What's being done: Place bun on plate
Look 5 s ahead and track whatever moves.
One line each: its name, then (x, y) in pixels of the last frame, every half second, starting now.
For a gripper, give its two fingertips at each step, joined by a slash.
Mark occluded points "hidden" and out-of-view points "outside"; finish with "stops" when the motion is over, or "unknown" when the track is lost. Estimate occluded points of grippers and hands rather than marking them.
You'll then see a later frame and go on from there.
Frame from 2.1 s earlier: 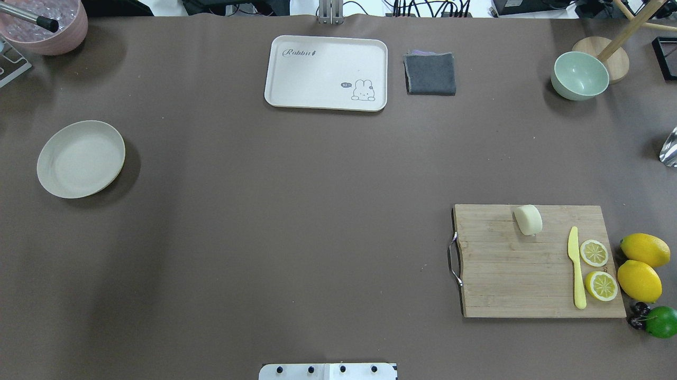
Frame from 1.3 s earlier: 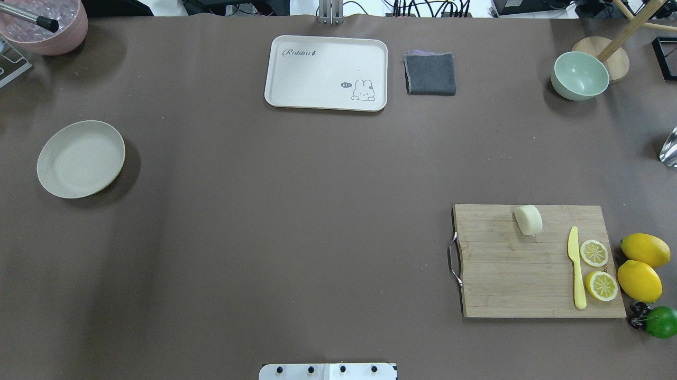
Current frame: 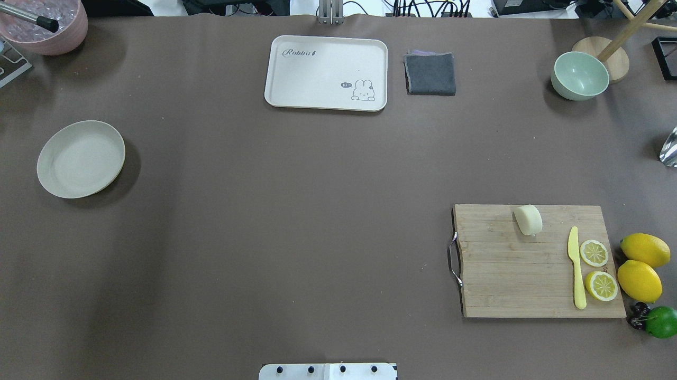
round white plate: (81, 159) (81, 159) (81, 159) (81, 159) (81, 159) (81, 159) (81, 159) (83, 159) (85, 159) (115, 155) (180, 144)
robot's left gripper: outside outside outside outside outside outside/(0, 141) (31, 140)/(64, 144) (34, 151)/(62, 156) (41, 158)/(48, 159) (67, 142)/(69, 142) (136, 141)/(138, 141)

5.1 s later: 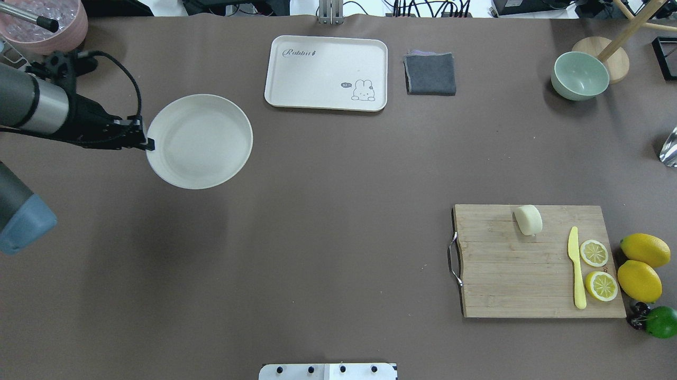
round white plate: (199, 141) (275, 198) (315, 226) (327, 233) (336, 239) stops
white steamed bun: (528, 220) (528, 220) (528, 220) (528, 220) (528, 220) (528, 220) (528, 220) (512, 214) (457, 208) (370, 217) (340, 237)
robot's left gripper: (152, 147)/(154, 146) (240, 198)/(242, 198) (276, 228)/(278, 228) (289, 236)/(290, 236) (291, 236)/(292, 236) (288, 235)/(295, 235) (279, 234)/(306, 232) (278, 230)/(307, 227) (230, 185)/(260, 180) (151, 162)/(181, 160) (143, 161)/(174, 159)
robot's right gripper: outside (613, 174)/(652, 166) (567, 188)/(606, 179) (533, 211)/(572, 201) (515, 219)/(552, 208) (517, 221)/(552, 211) (516, 220)/(542, 212) (519, 215)/(523, 214) (452, 201)/(456, 200) (353, 213)/(361, 213) (334, 235)/(346, 234)

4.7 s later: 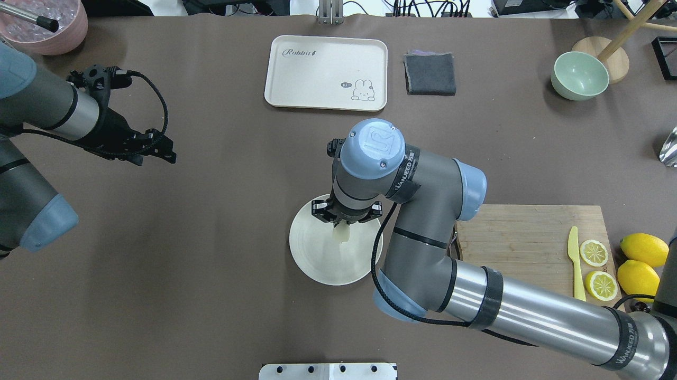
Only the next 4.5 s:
white steamed bun: (342, 228) (340, 242) stops
robot's left gripper: (144, 161)/(174, 159) (143, 160)/(174, 158) (144, 159)/(176, 158) (137, 152)/(169, 150) (60, 110)/(96, 118) outside outside outside stops
robot's right gripper: (339, 223)/(347, 223) (334, 238)/(347, 238) (326, 239)/(357, 238) (354, 206)/(396, 207) (496, 150)/(538, 143) (669, 137)/outside outside outside outside outside

